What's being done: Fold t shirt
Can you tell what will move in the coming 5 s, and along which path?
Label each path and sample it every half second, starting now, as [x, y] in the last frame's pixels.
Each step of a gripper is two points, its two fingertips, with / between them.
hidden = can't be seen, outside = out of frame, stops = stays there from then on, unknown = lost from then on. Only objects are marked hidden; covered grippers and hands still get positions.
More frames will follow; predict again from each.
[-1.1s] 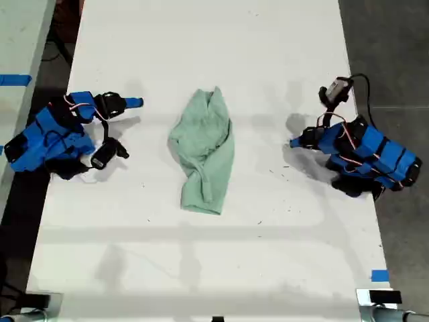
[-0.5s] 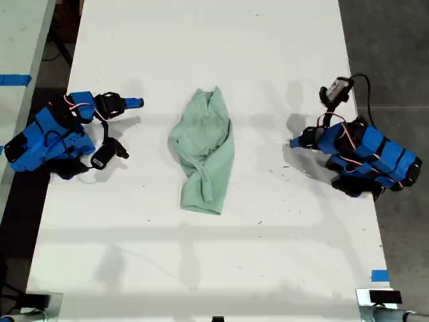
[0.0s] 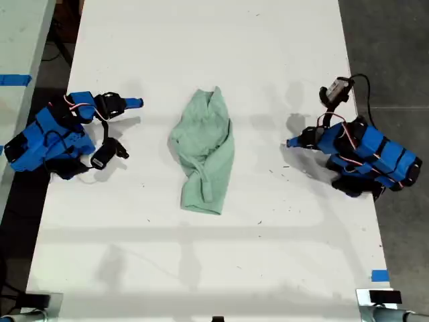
robot's left gripper: [142, 104]/[142, 104] [146, 103]/[147, 103] [166, 115]/[173, 114] [174, 181]/[184, 179] [191, 201]/[197, 202] [195, 213]/[196, 213] [193, 175]/[193, 175] [176, 87]/[191, 85] [127, 44]/[127, 44] [148, 128]/[148, 128] [149, 141]/[150, 141]
robot's right gripper: [295, 144]/[292, 144] [295, 144]/[290, 143] [288, 147]/[274, 145] [241, 180]/[225, 184] [230, 194]/[216, 199] [228, 209]/[226, 209] [221, 167]/[220, 167] [243, 103]/[225, 102] [290, 101]/[287, 101] [299, 156]/[298, 156] [287, 170]/[284, 171]

